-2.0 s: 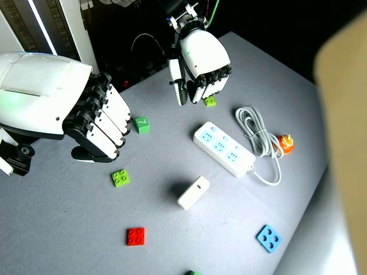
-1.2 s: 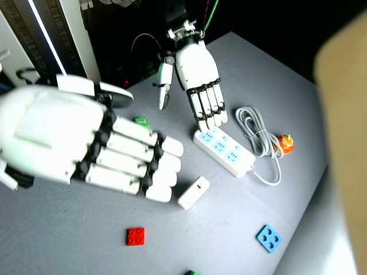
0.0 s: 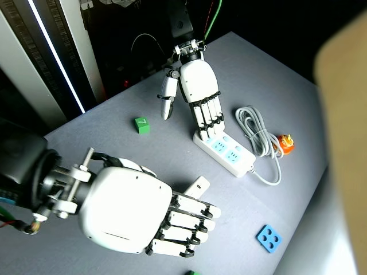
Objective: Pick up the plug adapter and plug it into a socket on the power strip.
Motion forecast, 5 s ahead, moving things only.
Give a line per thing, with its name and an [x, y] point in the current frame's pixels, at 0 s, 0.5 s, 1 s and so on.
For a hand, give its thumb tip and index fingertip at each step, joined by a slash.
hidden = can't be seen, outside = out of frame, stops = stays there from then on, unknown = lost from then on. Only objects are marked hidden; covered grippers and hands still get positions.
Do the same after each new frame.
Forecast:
left robot hand: [158, 181]/[221, 213] [171, 183]/[227, 209] [185, 184]/[234, 204] [185, 185]/[228, 204] [186, 186]/[223, 203] [187, 187]/[219, 203] [187, 187]/[213, 200] [185, 186]/[202, 195] [185, 185]/[200, 194] [191, 179]/[207, 188] [205, 155]/[224, 161]

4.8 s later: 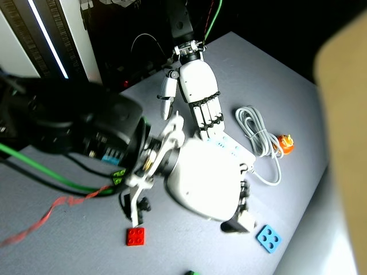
white plug adapter: hidden [216, 157] [217, 151] hidden hidden [228, 166] [236, 162] [237, 158] [238, 154] stops
left robot hand: [202, 163]/[220, 171] [209, 143]/[229, 145] [211, 133]/[232, 132] [200, 159]/[218, 166] [209, 161]/[226, 170] [223, 156]/[240, 166] [231, 153]/[249, 162] [231, 150]/[250, 158] [231, 147]/[250, 154] stops

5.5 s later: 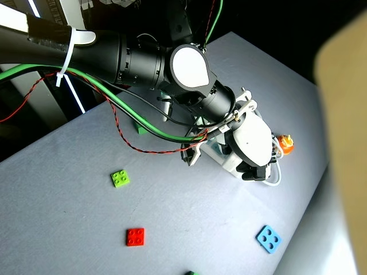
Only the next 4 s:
left robot hand: [230, 147]/[249, 154] [230, 147]/[249, 154] [229, 148]/[249, 154] [229, 148]/[249, 154] [227, 147]/[253, 154] [220, 146]/[259, 155] [212, 140]/[258, 151] [193, 126]/[238, 139] [167, 104]/[205, 119]
right robot hand: [165, 121]/[205, 140] [165, 122]/[205, 140] [165, 122]/[205, 140] [165, 122]/[205, 140] [165, 123]/[205, 140] [165, 121]/[206, 140] [167, 120]/[208, 140] [175, 113]/[212, 134] [188, 99]/[221, 117]

